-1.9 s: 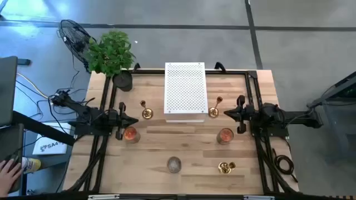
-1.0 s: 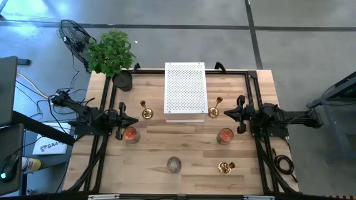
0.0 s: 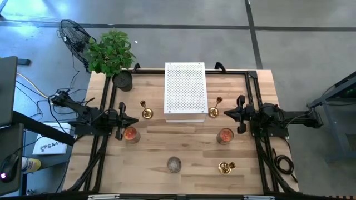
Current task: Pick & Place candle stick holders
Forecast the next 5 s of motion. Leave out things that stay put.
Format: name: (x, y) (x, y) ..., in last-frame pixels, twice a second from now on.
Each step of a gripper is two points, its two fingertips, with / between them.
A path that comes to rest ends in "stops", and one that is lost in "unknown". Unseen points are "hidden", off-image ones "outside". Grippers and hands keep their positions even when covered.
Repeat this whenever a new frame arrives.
robot's right gripper: (224, 112)/(224, 112) (224, 112)/(224, 112) (224, 112)/(224, 112) (224, 112)/(224, 112) (224, 112)/(224, 111) (222, 113)/(223, 105) (220, 110)/(223, 102) (219, 108)/(223, 100) (217, 106)/(222, 98) (215, 104)/(219, 96) (214, 104)/(218, 96)

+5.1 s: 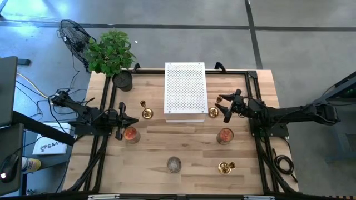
brass candlestick holder: (215, 108) (215, 107) (215, 106) (218, 102) (222, 91) (214, 77) (207, 66) (203, 62) (201, 62) (199, 63) (198, 64)
robot's right gripper: (214, 103)/(218, 96) (215, 101)/(217, 98) (216, 100)/(217, 98) (213, 98)/(214, 95) (223, 82)/(226, 80) (219, 68)/(222, 65) (205, 54)/(207, 51) (198, 52)/(200, 49) (198, 52)/(200, 49) (196, 53)/(198, 51) (195, 56)/(199, 50)

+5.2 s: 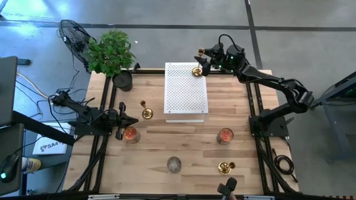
robot's left gripper: (138, 121)/(138, 121) (138, 121)/(138, 121) (138, 121)/(138, 121) (138, 121)/(138, 121) (138, 121)/(138, 121) (138, 119)/(138, 119) (135, 105)/(138, 113) (132, 103)/(132, 111) (130, 97)/(132, 105) stops
robot's right gripper: (194, 57)/(198, 50) (203, 60)/(208, 53) (221, 75)/(225, 68) (224, 99)/(226, 93) (219, 105)/(220, 99) (216, 105)/(218, 98) (214, 114)/(214, 106) (211, 121)/(212, 112) stops

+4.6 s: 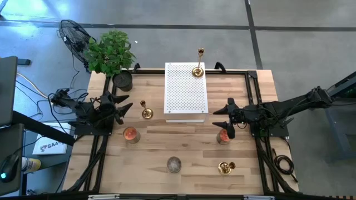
robot's left gripper: (129, 96)/(133, 103) (129, 96)/(133, 104) (134, 104)/(136, 119) (134, 112)/(132, 127) (131, 120)/(131, 133) (130, 128)/(131, 142) (126, 125)/(128, 138) (128, 126)/(129, 140) (129, 121)/(132, 135) (129, 120)/(132, 134) (128, 116)/(132, 130)

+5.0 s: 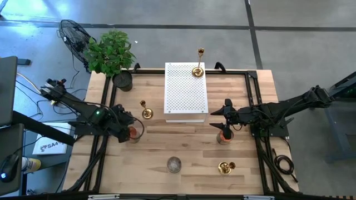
robot's left gripper: (128, 116)/(132, 130) (126, 116)/(129, 130) (127, 115)/(130, 129) (126, 115)/(130, 128) (127, 114)/(130, 127) (127, 114)/(130, 127) (128, 117)/(130, 125) (129, 123)/(130, 128) (128, 118)/(129, 123) (128, 120)/(129, 123) (128, 121)/(129, 122)

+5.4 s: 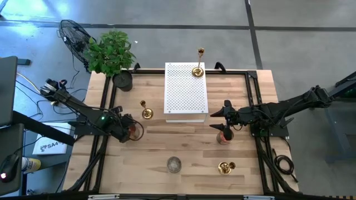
glass holder with red candle: (131, 132) (134, 129) (139, 126) (142, 124) (144, 124) (147, 125) (152, 127) (167, 125) (172, 124) stops
robot's left gripper: (129, 123)/(129, 123) (132, 121)/(132, 121) (137, 116)/(137, 116) (140, 113)/(140, 113) (141, 115)/(141, 115) (141, 115)/(141, 115) (150, 118)/(150, 118) (167, 115)/(167, 115) (171, 114)/(171, 114) stops
robot's right gripper: (209, 125)/(209, 117) (208, 126)/(209, 117) (206, 130)/(204, 120) (202, 120)/(203, 110) (202, 127)/(202, 115) (202, 131)/(201, 114) (197, 128)/(197, 111) (189, 130)/(188, 113) (177, 134)/(176, 116) (173, 134)/(172, 117) (172, 135)/(171, 118)

